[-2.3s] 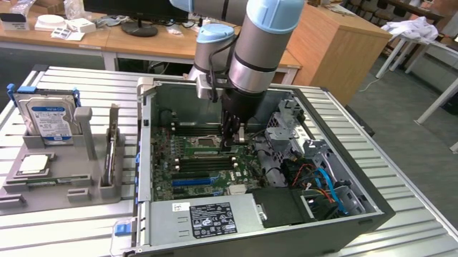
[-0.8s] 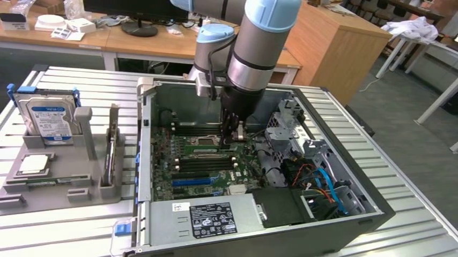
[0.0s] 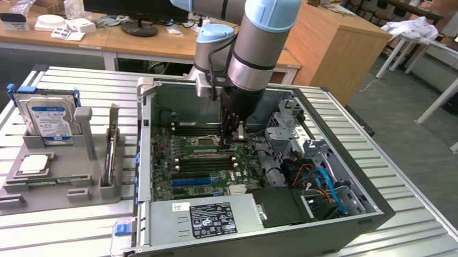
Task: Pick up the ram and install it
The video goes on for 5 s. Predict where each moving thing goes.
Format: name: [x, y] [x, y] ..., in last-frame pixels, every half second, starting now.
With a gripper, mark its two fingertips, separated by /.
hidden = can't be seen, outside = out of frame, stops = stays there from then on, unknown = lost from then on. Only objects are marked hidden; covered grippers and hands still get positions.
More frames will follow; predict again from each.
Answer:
gripper: [223, 148]/[223, 148] [223, 148]/[223, 148] [223, 149]/[223, 150] [222, 151]/[222, 151] [222, 152]/[222, 152] [221, 153]/[222, 154] stops

